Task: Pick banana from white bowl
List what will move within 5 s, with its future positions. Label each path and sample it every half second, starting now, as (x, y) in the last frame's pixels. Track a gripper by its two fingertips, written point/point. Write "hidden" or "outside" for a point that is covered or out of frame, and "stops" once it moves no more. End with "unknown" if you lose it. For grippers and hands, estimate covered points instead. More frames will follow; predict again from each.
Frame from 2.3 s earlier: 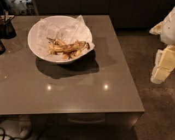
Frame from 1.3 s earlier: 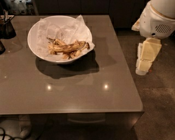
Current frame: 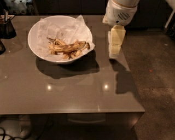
robot gripper: (113, 57)/(112, 51) (105, 53)/(104, 46) (97, 48)/(96, 42) (89, 47)/(88, 40) (82, 46)/(81, 39) (78, 47)/(78, 40) (74, 49)/(74, 42) (72, 52)/(73, 44) (73, 55)/(73, 46) (75, 55)/(75, 46) (77, 53)/(77, 45)

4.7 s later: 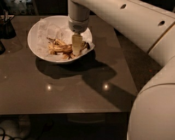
robot gripper: (76, 55)/(76, 46) (76, 52)/(76, 44) (74, 50)/(73, 42) (71, 49)/(71, 41) (70, 50)/(70, 42) (69, 52)/(69, 43) (69, 53)/(69, 44) (68, 53)/(68, 45) (68, 52)/(68, 46) (68, 52)/(68, 46) (69, 52)/(69, 46)

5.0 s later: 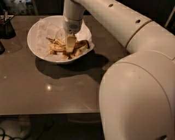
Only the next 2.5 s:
brown-spotted banana: (68, 47) (71, 42) (70, 39) (65, 39) (60, 39) (59, 39)
robot gripper: (69, 52)/(69, 46) (73, 47)/(72, 41) (72, 45)/(71, 39) (67, 45)/(66, 39) (63, 45)/(62, 39) (62, 45)/(61, 39)

